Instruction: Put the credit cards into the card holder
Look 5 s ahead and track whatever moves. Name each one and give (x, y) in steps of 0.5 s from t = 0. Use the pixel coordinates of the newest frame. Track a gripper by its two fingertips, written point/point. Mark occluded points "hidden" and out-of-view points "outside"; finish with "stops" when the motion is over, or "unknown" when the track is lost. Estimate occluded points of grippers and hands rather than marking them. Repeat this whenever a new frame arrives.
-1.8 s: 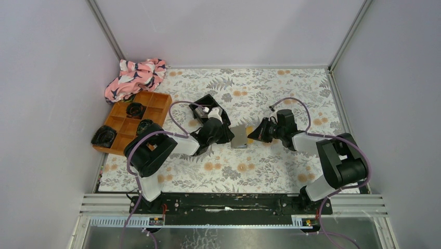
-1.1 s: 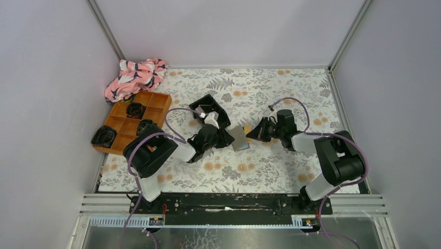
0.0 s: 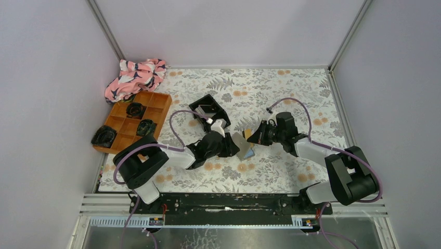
grey card holder with blue lining: (243, 146) (241, 148) (238, 149) (236, 149) (235, 149) (234, 150) (235, 149) (236, 149) (236, 148) stops
gold credit card: (249, 138) (245, 140) (244, 141) (243, 142) (243, 144) (241, 145) (238, 146) (238, 146) (238, 146) (236, 147) (235, 147)
robot's left gripper: (235, 149)/(240, 149) (232, 151)/(239, 151) (229, 150)/(237, 150) (225, 156)/(232, 155) (225, 159)/(227, 159) (229, 159)/(229, 159) (230, 157)/(231, 157) (233, 155)/(234, 155) (235, 150)/(236, 150) (229, 150)/(231, 150) (223, 151)/(226, 151)
robot's right gripper: (248, 140)/(248, 140) (245, 142)/(245, 142) (244, 143)/(244, 143) (244, 145)/(244, 145) (243, 146)/(243, 146) (241, 148)/(241, 148) (238, 148)/(238, 148) (236, 149)/(236, 149) (238, 149)/(238, 149) (235, 148)/(235, 148) (234, 148)/(234, 148)

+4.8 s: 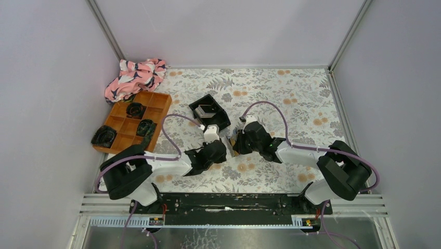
grey card holder with blue lining: (236, 145) (234, 146) (233, 146) (233, 145) (233, 144) (234, 139) (237, 137) (240, 137) stops
gold credit card: (234, 147) (235, 149) (236, 150) (237, 150) (239, 147) (240, 136) (243, 130) (243, 132) (245, 134) stops
robot's left gripper: (224, 153)/(226, 153) (224, 142)/(228, 141) (226, 138)/(231, 138) (223, 145)/(226, 144) (224, 144)/(227, 144) (226, 143)/(228, 143) (226, 142)/(229, 142) (226, 140)/(228, 140) stops
robot's right gripper: (234, 148)/(234, 148) (234, 150)/(234, 150) (234, 151)/(234, 151) (236, 152)/(236, 152) (239, 149)/(239, 149) (240, 138)/(240, 138) (244, 131)/(244, 131) (243, 134)/(243, 134) (243, 136)/(243, 136) stops

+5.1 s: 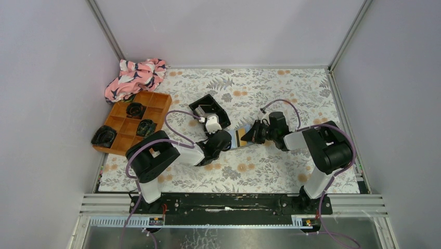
grey card holder with blue lining: (241, 138) (241, 139) (241, 140) (240, 142) (238, 144) (238, 144) (236, 146) (235, 146) (233, 146) (231, 146) (236, 145)
gold credit card: (245, 137) (244, 138) (242, 139) (241, 141) (240, 142) (239, 142) stops
robot's left gripper: (225, 137)/(226, 137) (223, 139)/(224, 138) (222, 139)/(223, 139) (222, 140)/(222, 140) (222, 140)/(222, 140) (222, 140)/(222, 140) (222, 141)/(222, 141) (221, 142)/(222, 142) (214, 150)/(218, 149) (209, 153)/(212, 152) (217, 148)/(218, 148)
robot's right gripper: (242, 139)/(242, 139) (241, 140)/(241, 140) (240, 140)/(240, 140) (237, 142)/(237, 142) (236, 143)/(236, 143) (236, 143)/(236, 143) (232, 144)/(232, 144) (227, 144)/(231, 145) (228, 144)/(232, 146) (227, 144)/(232, 145) (229, 143)/(236, 143)

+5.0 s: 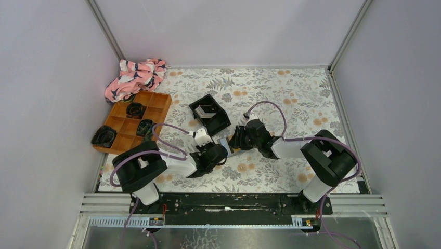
grey card holder with blue lining: (236, 145) (238, 145) (239, 145) stops
gold credit card: (236, 144) hidden hidden hidden hidden (245, 145) (245, 145) (244, 145) (243, 145) stops
robot's left gripper: (217, 148)/(217, 148) (220, 147)/(221, 147) (223, 146)/(224, 146) (224, 146)/(224, 146) (226, 147)/(226, 147) (227, 148)/(227, 148) stops
robot's right gripper: (229, 143)/(236, 143) (232, 144)/(240, 143) (233, 145)/(242, 143) (233, 146)/(242, 143) (232, 147)/(245, 143) (235, 146)/(247, 142) (241, 142)/(246, 140) (249, 140)/(250, 140) (247, 143)/(248, 142) (245, 143)/(245, 143) (243, 144)/(246, 143)

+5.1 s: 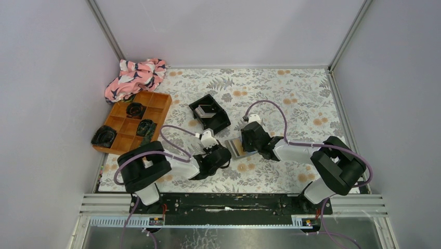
black credit card: (206, 110) (206, 110) (206, 110) hidden hidden hidden hidden (205, 110) (211, 113) (219, 120) (228, 140)
robot's left gripper: (227, 151)/(227, 151) (204, 151)/(205, 151) (184, 139)/(190, 136) (187, 133)/(193, 129) (190, 132)/(195, 128) (193, 129)/(198, 126) (194, 128)/(199, 124) (194, 128)/(199, 125) (193, 124)/(198, 121) (191, 124)/(197, 121) (217, 133)/(222, 136)
robot's right gripper: (243, 144)/(247, 143) (234, 132)/(243, 129) (212, 112)/(220, 107) (201, 109)/(209, 105) (199, 113)/(207, 109) (200, 112)/(205, 110) (199, 112)/(203, 111) (201, 110)/(202, 110) (210, 106)/(210, 106) (221, 112)/(221, 112) (234, 140)/(234, 140)

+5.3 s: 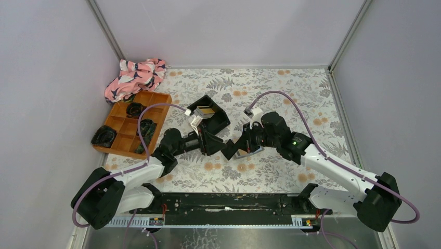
black credit card: (229, 149) (228, 152) (231, 152) (234, 150) (249, 145) (244, 141) (240, 142) (239, 145) (240, 147) stops
robot's left gripper: (224, 140)/(227, 145) (225, 144)/(228, 148) (229, 152)/(229, 152) (231, 152)/(231, 152) (245, 147)/(245, 147) (241, 143)/(241, 143) (238, 144)/(238, 144) (238, 147)/(238, 147) stops
robot's right gripper: (235, 145)/(235, 145) (233, 147)/(233, 147) (236, 143)/(236, 143) (236, 141)/(239, 140) (249, 130)/(254, 129) (266, 127)/(266, 127) (264, 133)/(264, 133) (262, 137)/(262, 137) (262, 138)/(262, 138) stops

